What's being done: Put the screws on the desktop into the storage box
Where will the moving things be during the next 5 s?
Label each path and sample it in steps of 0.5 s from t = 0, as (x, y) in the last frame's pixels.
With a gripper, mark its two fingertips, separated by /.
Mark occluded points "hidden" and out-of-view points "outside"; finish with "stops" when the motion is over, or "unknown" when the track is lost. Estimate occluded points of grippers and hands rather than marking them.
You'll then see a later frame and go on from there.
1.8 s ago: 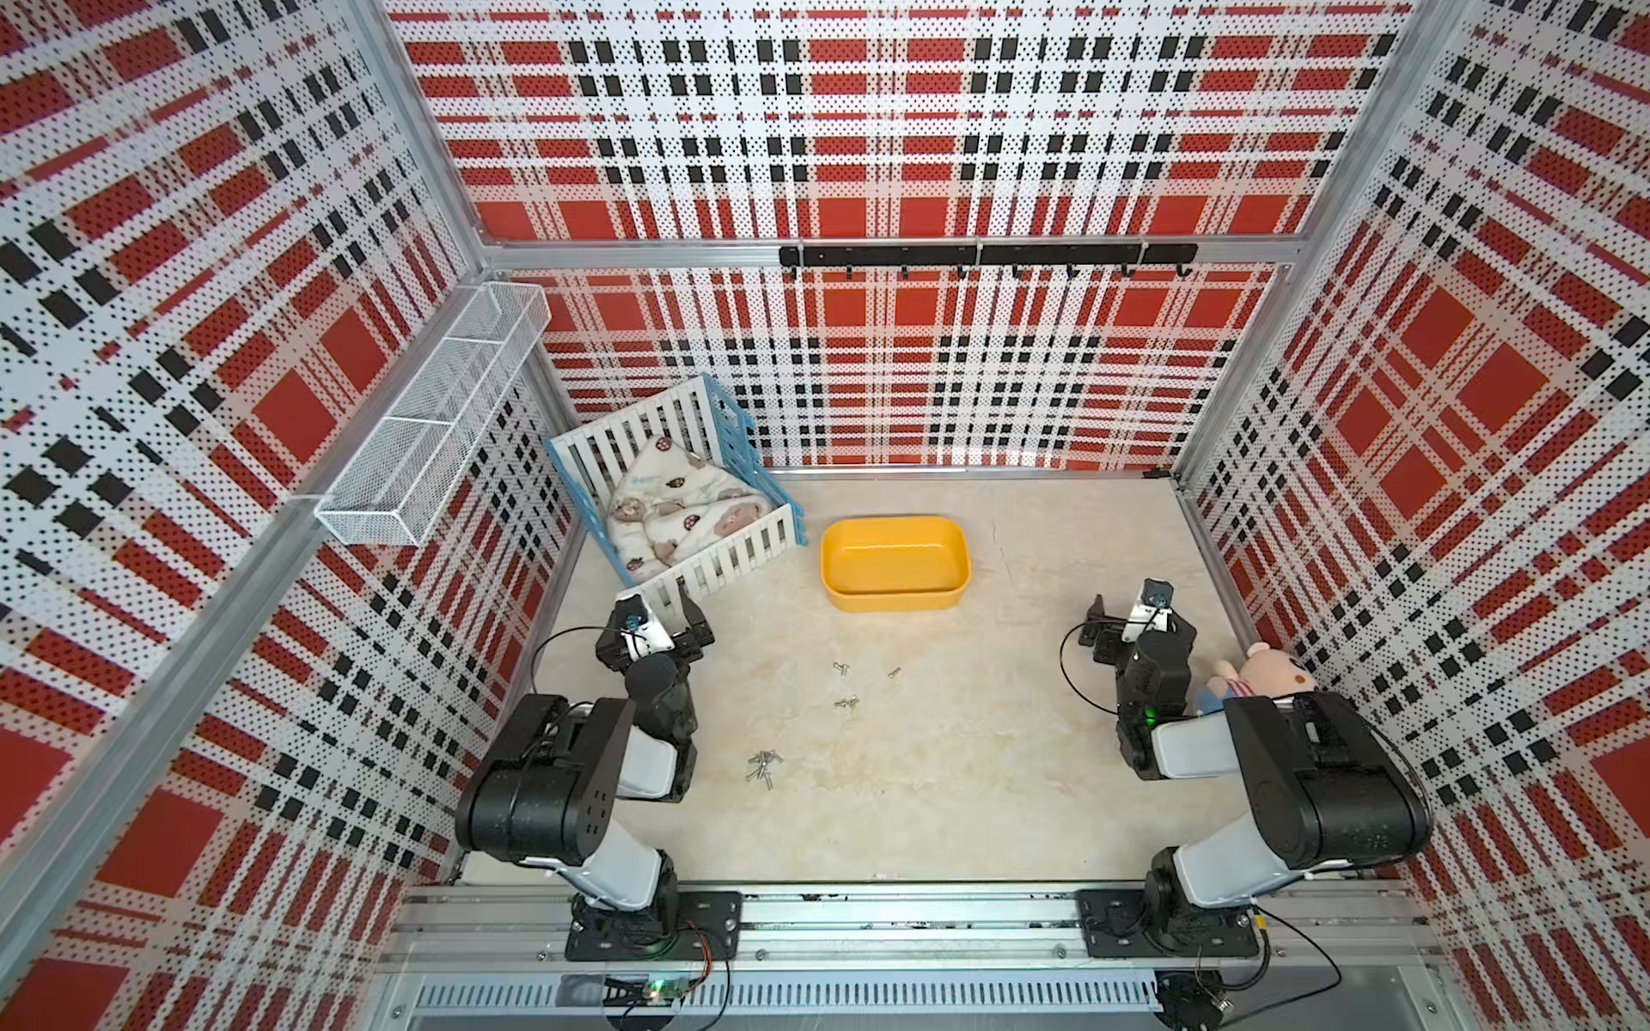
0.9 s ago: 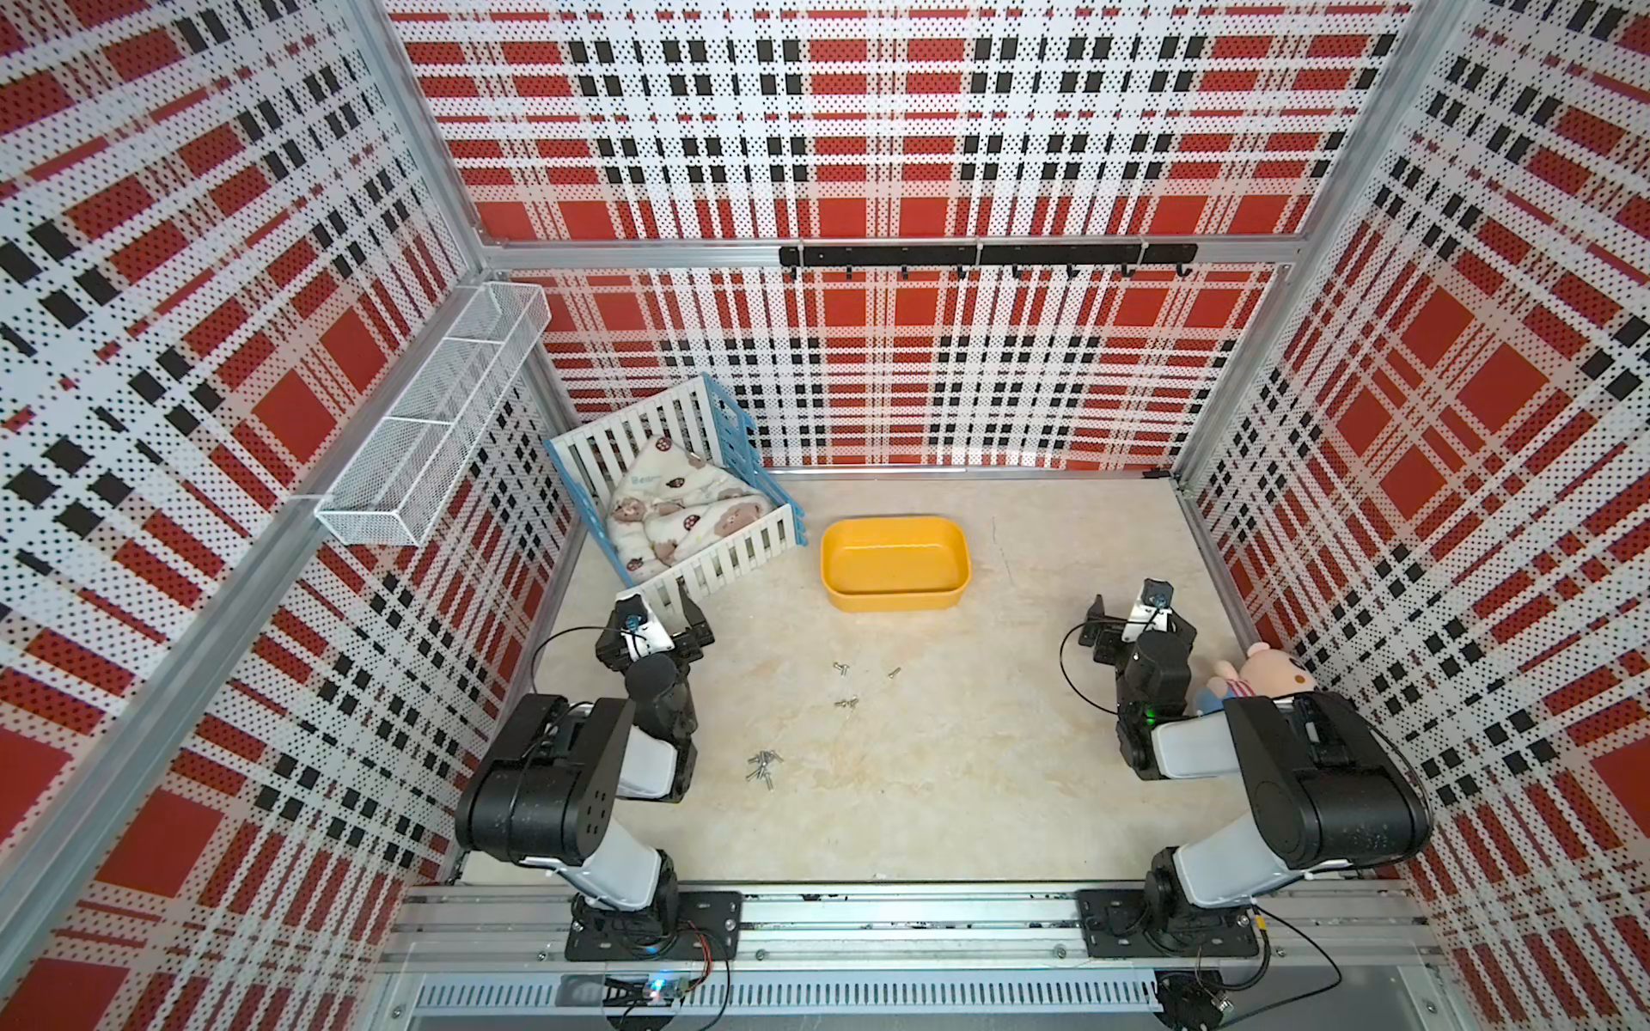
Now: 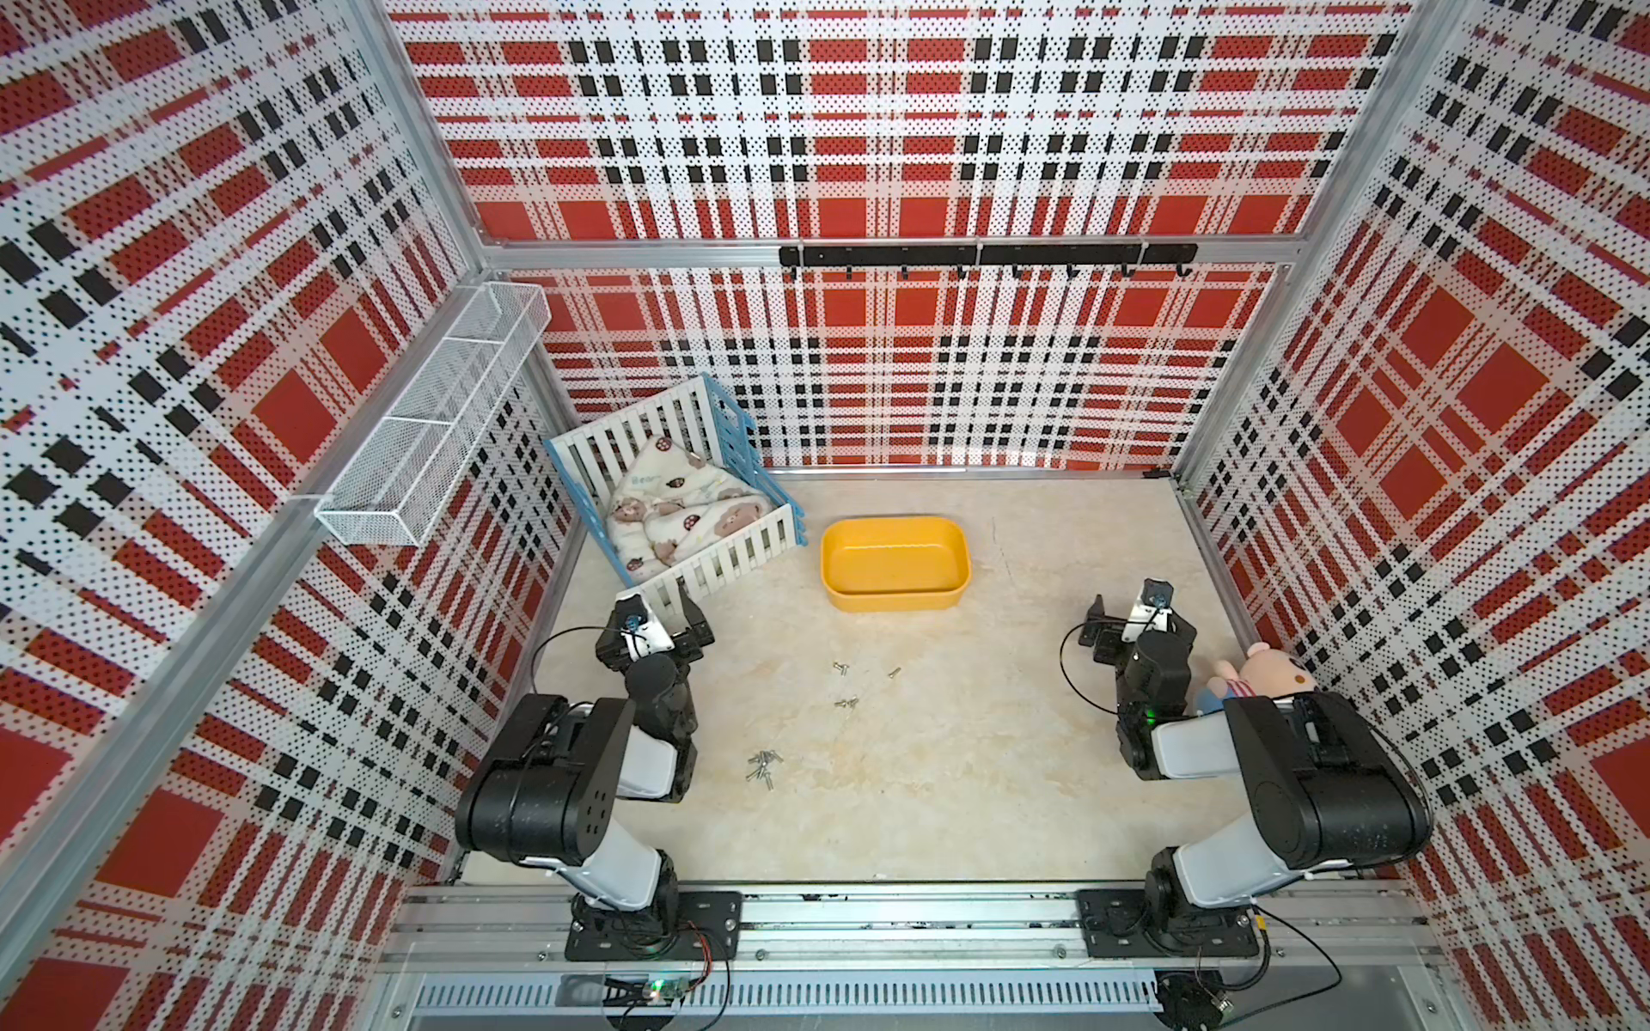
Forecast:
left gripper: (621, 603)/(681, 583) (621, 603)/(681, 583) (621, 603)/(681, 583) (621, 603)/(681, 583) (626, 588)/(686, 568) (638, 552)/(700, 531) (650, 515)/(714, 494) (691, 539)/(750, 539) (673, 575)/(725, 572) stops
right gripper: (1098, 595)/(1165, 606) (1098, 595)/(1165, 606) (1098, 595)/(1165, 606) (1098, 595)/(1165, 606) (1091, 587)/(1150, 590) (1073, 566)/(1111, 550) (1055, 545)/(1072, 511) (959, 647)/(962, 611) (907, 668)/(910, 642) (898, 674)/(899, 651) (891, 678)/(891, 659)

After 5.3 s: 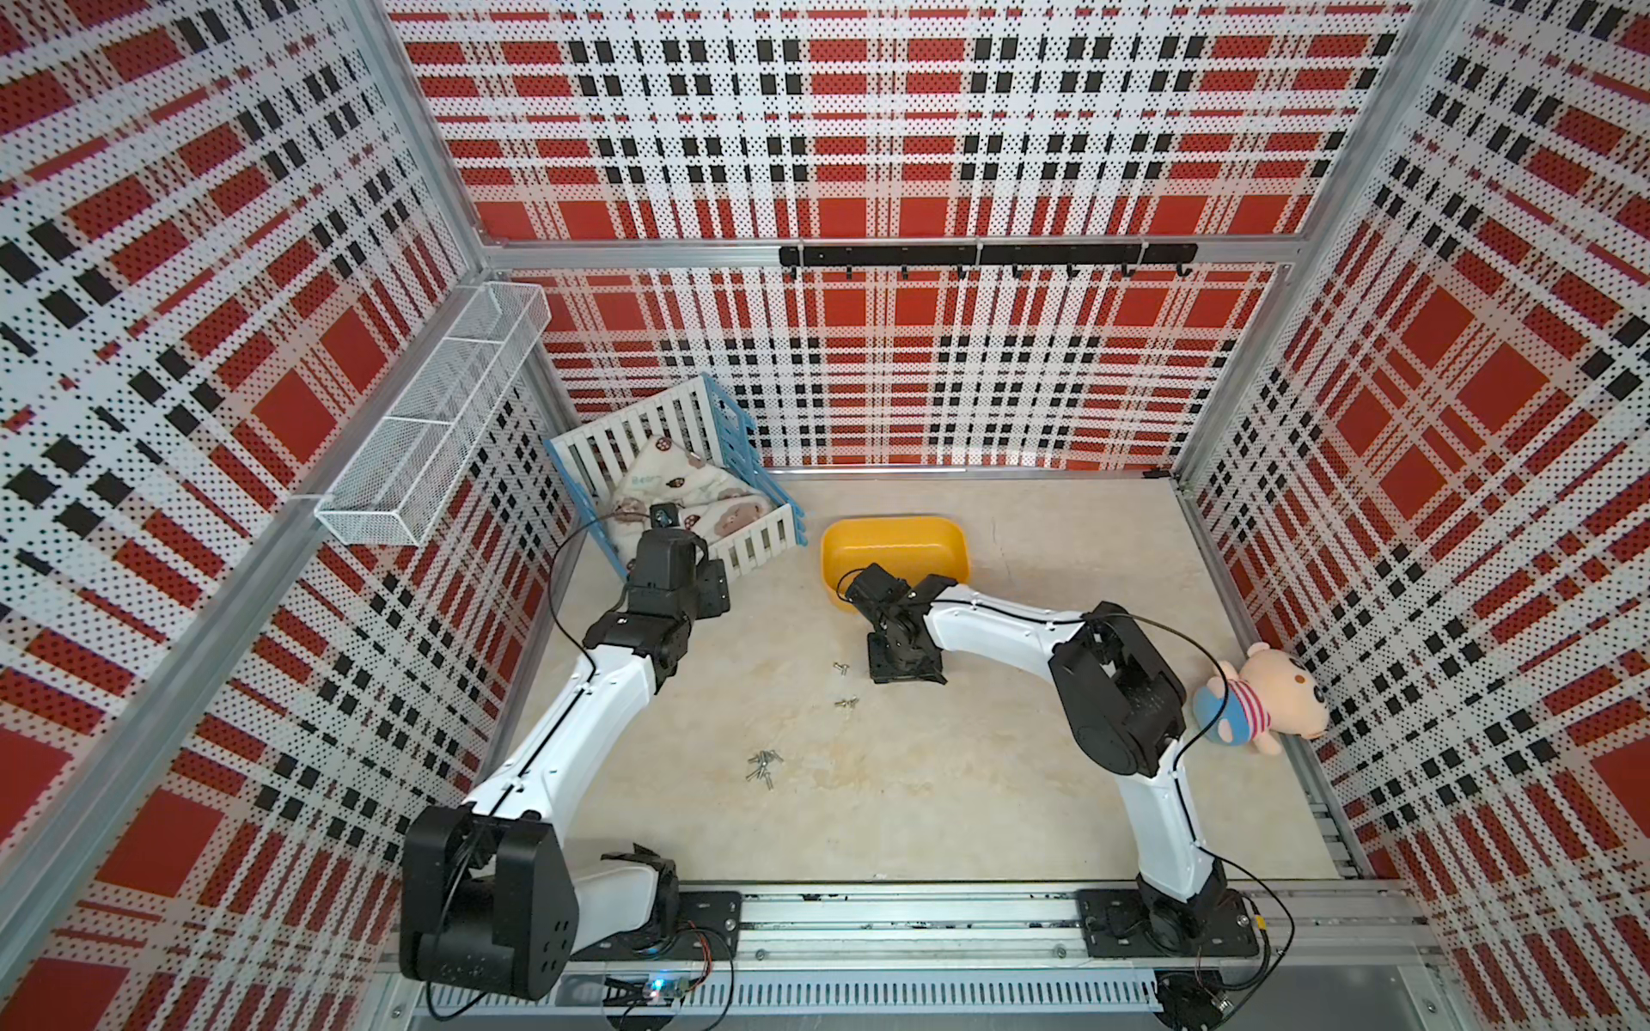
left gripper: (670, 575)/(722, 570) (670, 575)/(722, 570) (670, 575)/(722, 570) (670, 575)/(722, 570) (670, 575)/(722, 570) (670, 575)/(722, 570) (670, 575)/(722, 570) (670, 575)/(722, 570) (670, 575)/(722, 570) (711, 598)/(760, 595) (772, 667)/(811, 664)
right gripper: (890, 678)/(890, 662) (890, 678)/(890, 665) (892, 675)/(892, 668) (893, 673)/(893, 668) (896, 637)/(896, 632) (900, 549)/(900, 544) (920, 557)/(920, 552) (925, 567)/(925, 562) (928, 570)/(928, 554) (959, 552)/(962, 534) (994, 600)/(997, 582)

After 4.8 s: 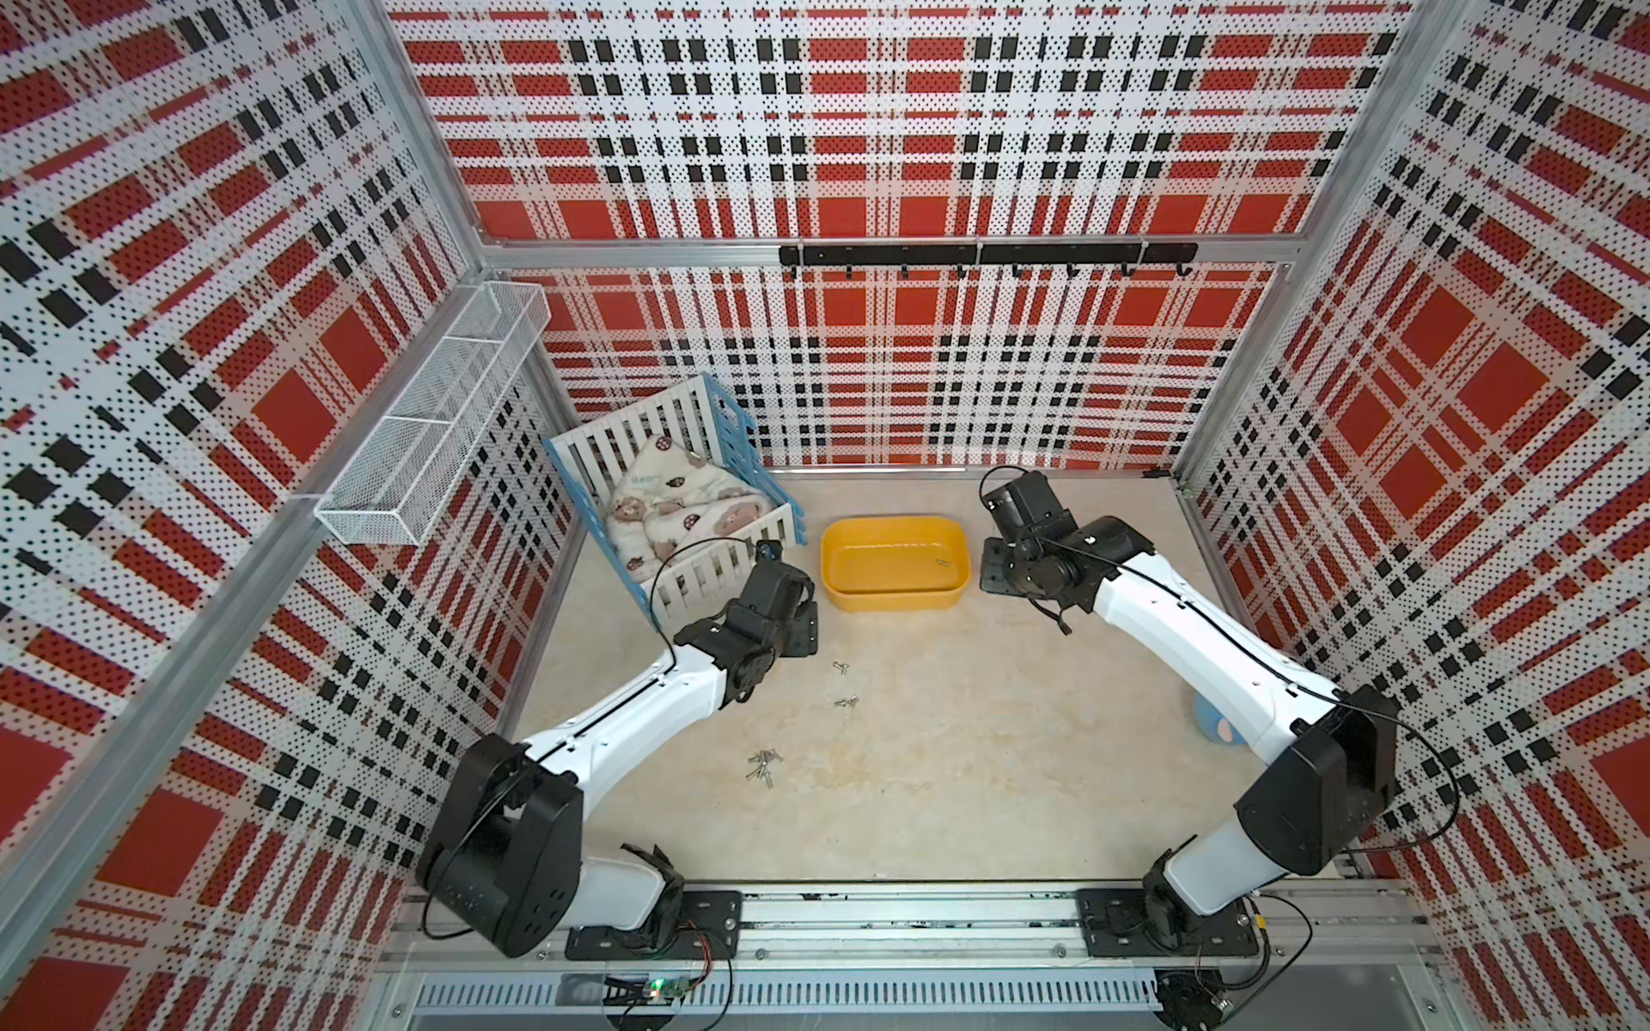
left gripper: (768, 629)/(812, 629) (779, 724)/(809, 717) (768, 750)/(792, 740) (755, 763)/(774, 753) (755, 763)/(765, 757) (755, 763)/(761, 758) (768, 747)/(773, 742) (788, 719)/(793, 714) (843, 635)/(848, 632) (879, 577)/(884, 574) (878, 571)/(883, 569)
right gripper: (990, 588)/(993, 570) (1000, 619)/(1003, 601) (1000, 627)/(1003, 609) (998, 629)/(1001, 611) (996, 629)/(998, 611) (993, 631)/(996, 613) (993, 633)/(995, 615) (994, 635)/(996, 617) (1003, 637)/(1006, 619) (1026, 643)/(1029, 625) (1035, 644)/(1038, 626)

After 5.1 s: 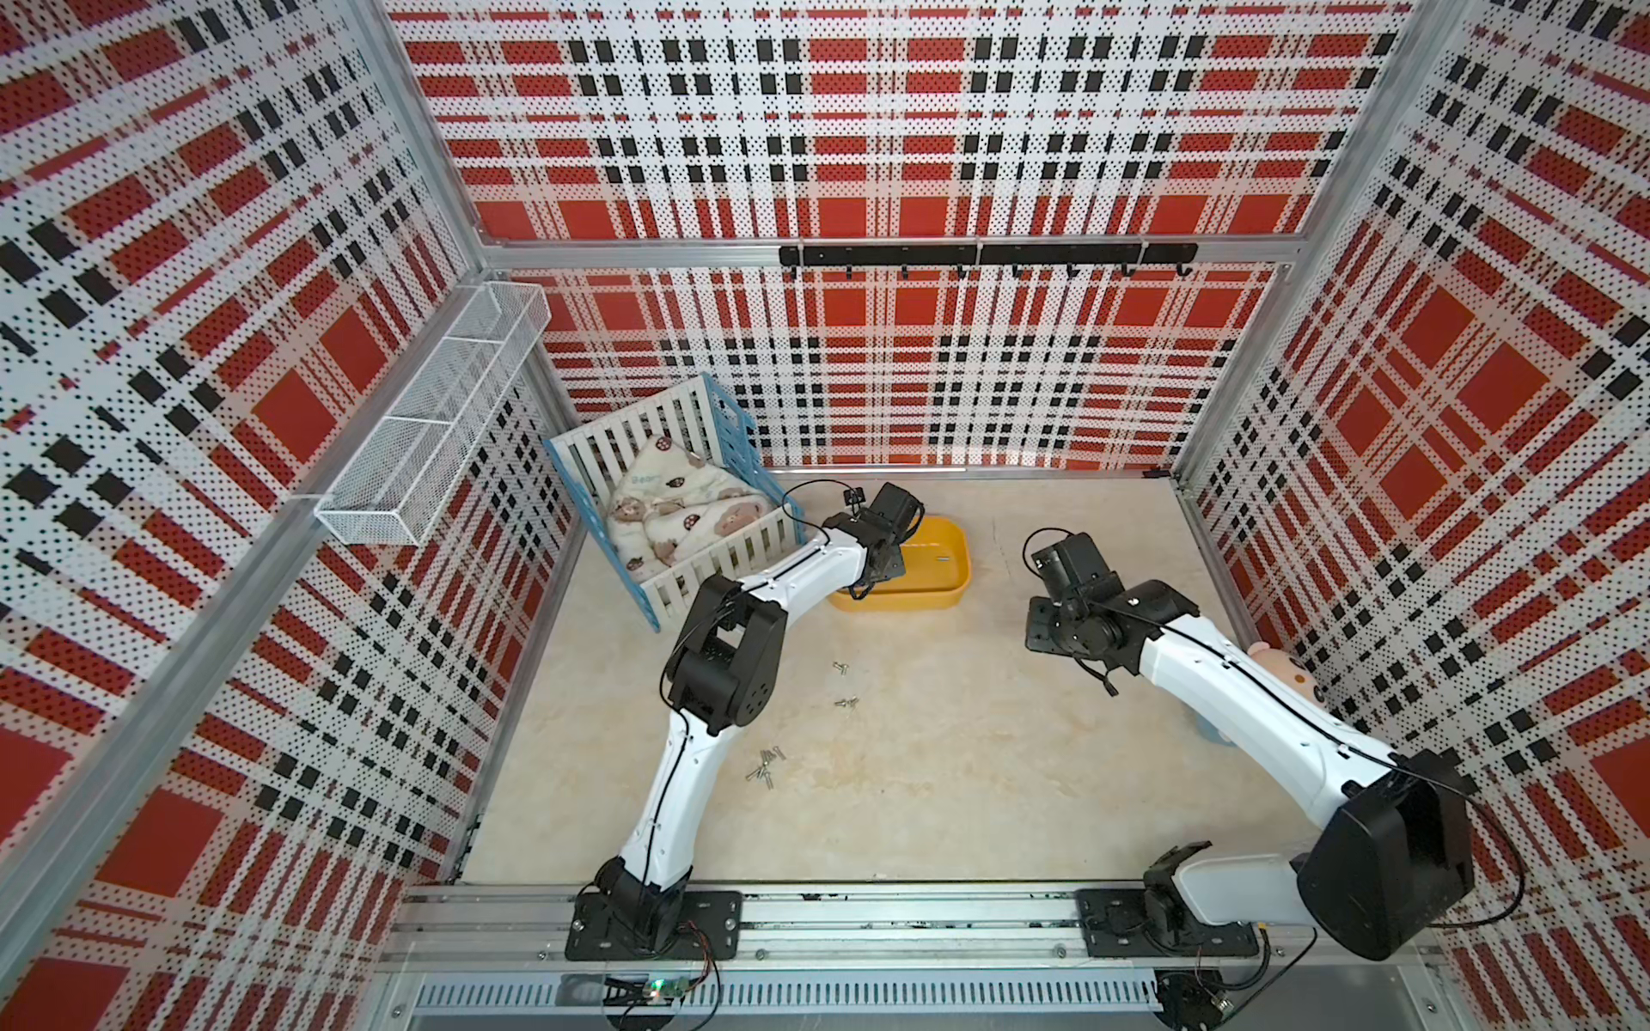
left gripper: (876, 572)/(882, 570) (865, 569)/(882, 563) (848, 526)/(871, 518) (717, 590)/(740, 580) (642, 647)/(665, 634) (647, 647)/(670, 634) stops
right gripper: (1036, 644)/(1039, 626) (1033, 644)/(1036, 626) (1018, 642)/(1021, 624) (897, 683)/(892, 665) (858, 699)/(851, 683) (851, 704)/(838, 691) (848, 704)/(835, 693) (846, 705)/(835, 695) (844, 706)/(835, 697) (840, 703)/(832, 695) (830, 675)/(817, 665)

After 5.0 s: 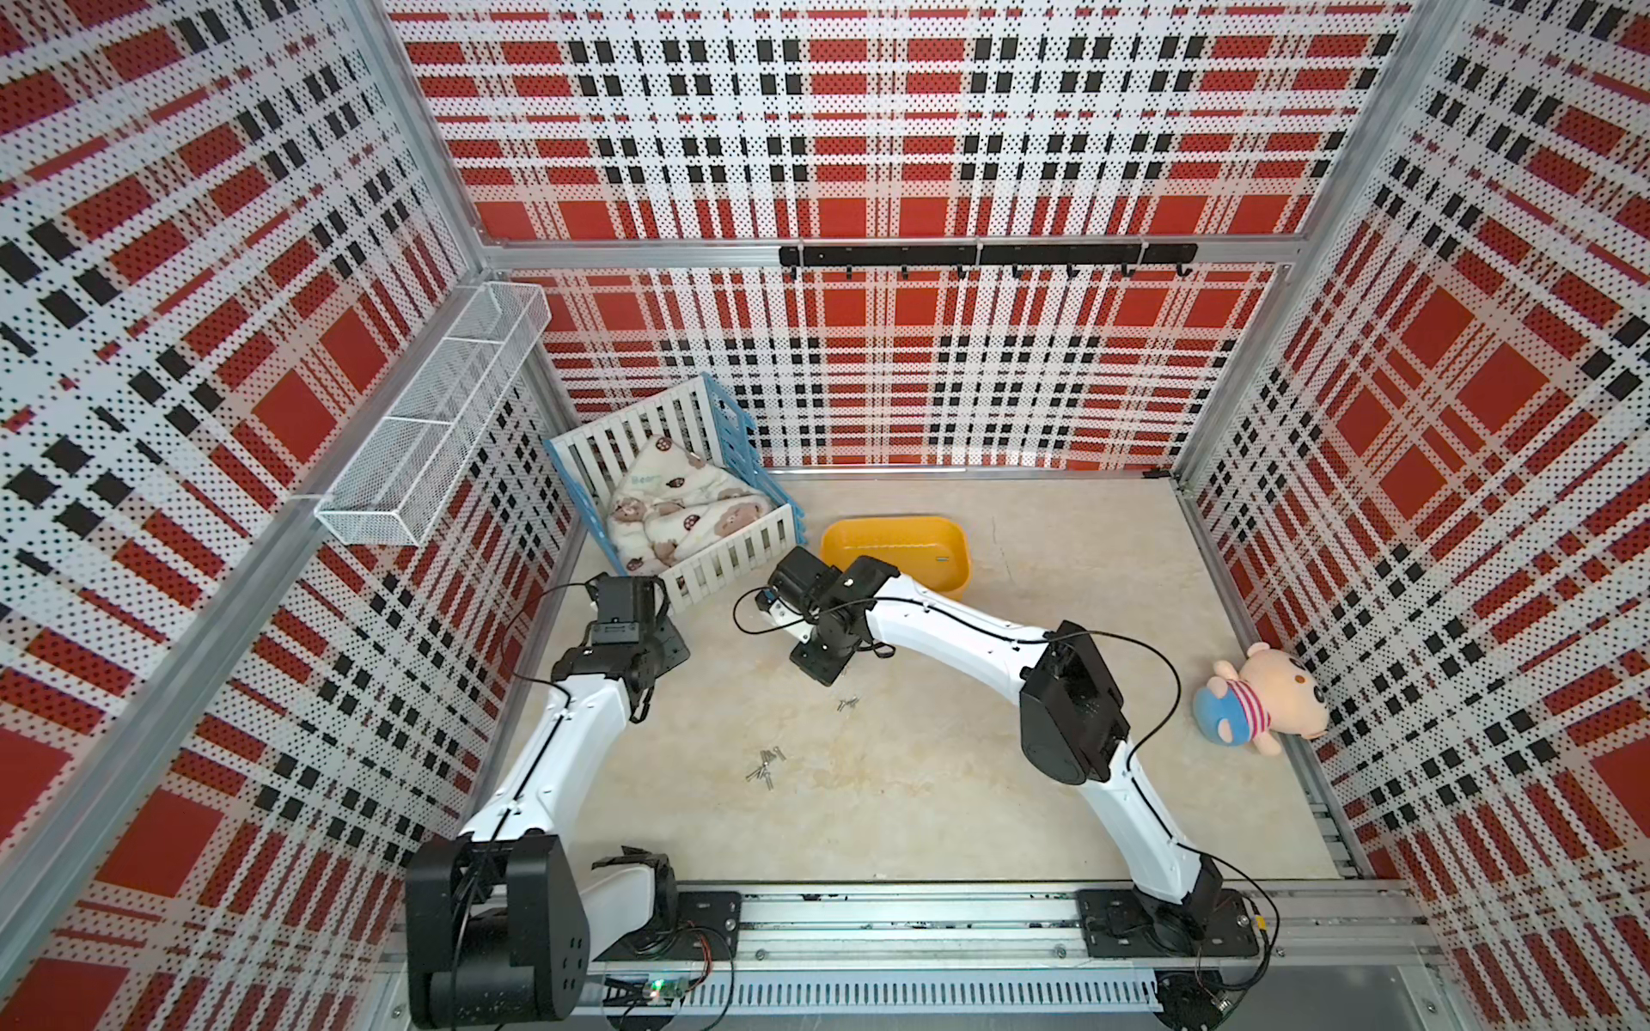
right gripper: (830, 675)/(817, 665) (845, 690)/(832, 680) (853, 700)/(842, 690) (855, 704)/(846, 694) (853, 704)/(846, 696) (851, 704)/(846, 698) (853, 703)/(845, 695) (853, 701)/(842, 691) (850, 701)/(841, 692) (847, 697)/(842, 691) (843, 674)/(838, 668)

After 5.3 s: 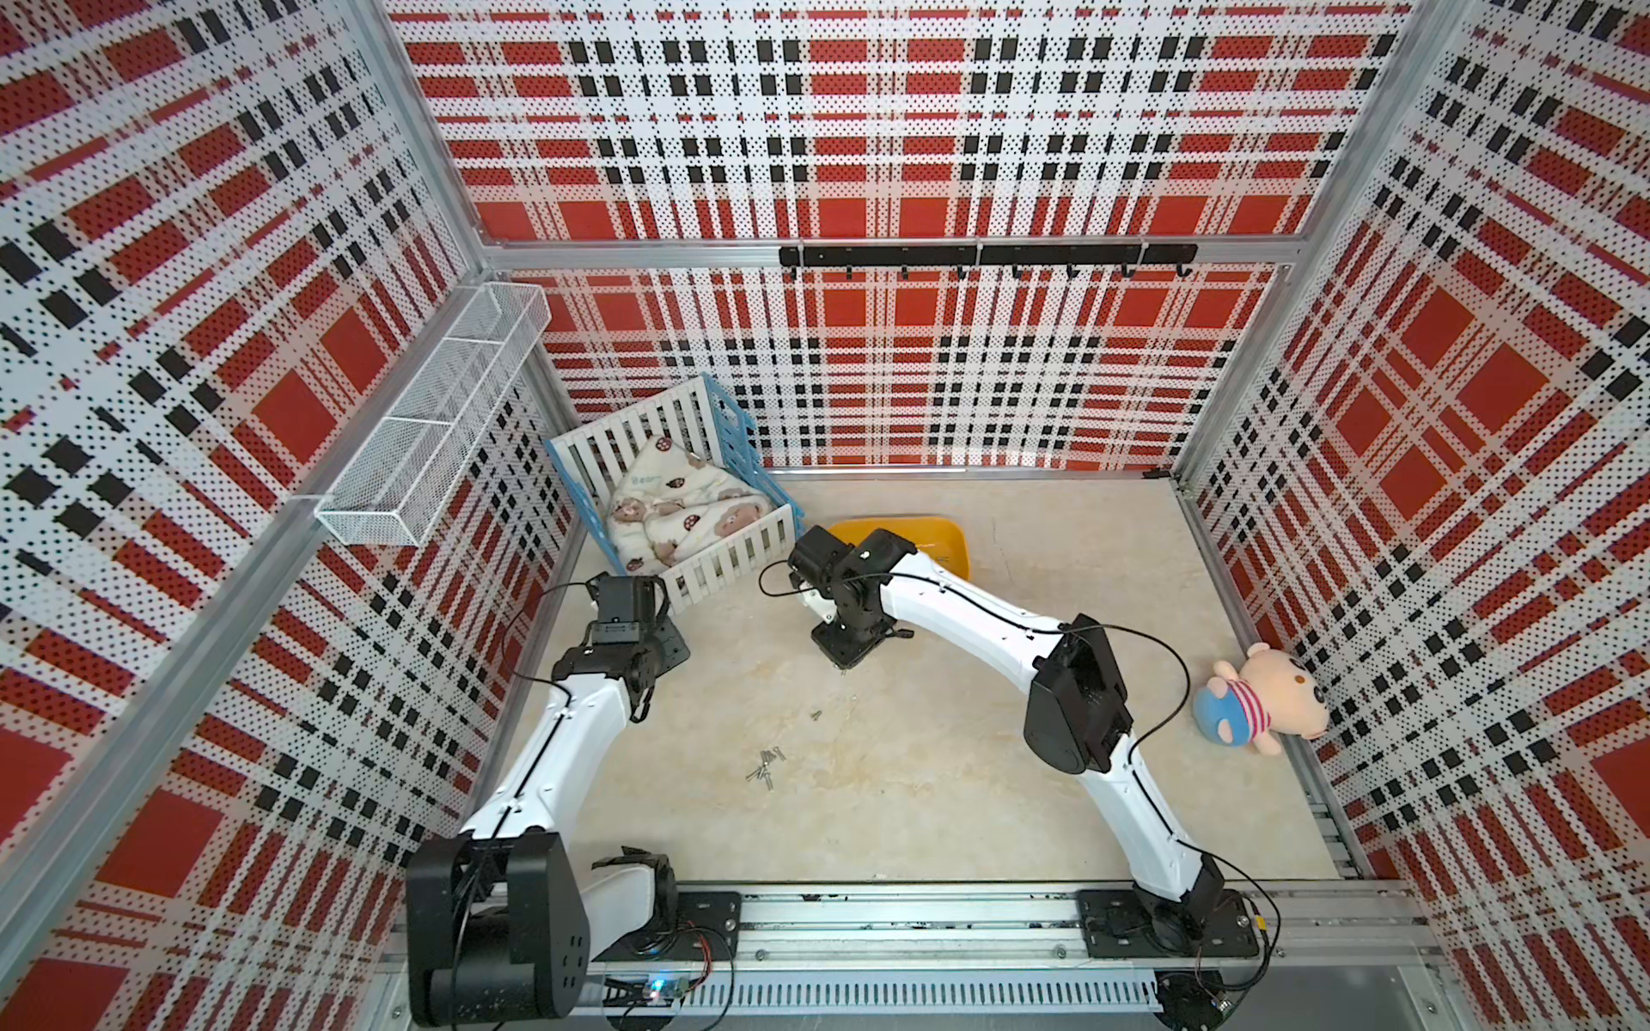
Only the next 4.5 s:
left gripper: (652, 657)/(676, 644) (653, 656)/(677, 643) (654, 655)/(678, 642) (662, 652)/(685, 640) (673, 648)/(696, 637) (722, 665)/(745, 657) (780, 688)/(803, 683) (816, 705)/(838, 702) (819, 713)/(838, 711) (823, 717)/(835, 714)
right gripper: (841, 660)/(835, 655) (870, 619)/(865, 613) (899, 578)/(895, 571) (908, 563)/(904, 552) (903, 564)/(898, 547) (934, 583)/(929, 564) (974, 605)/(969, 585) (998, 619)/(993, 598) stops

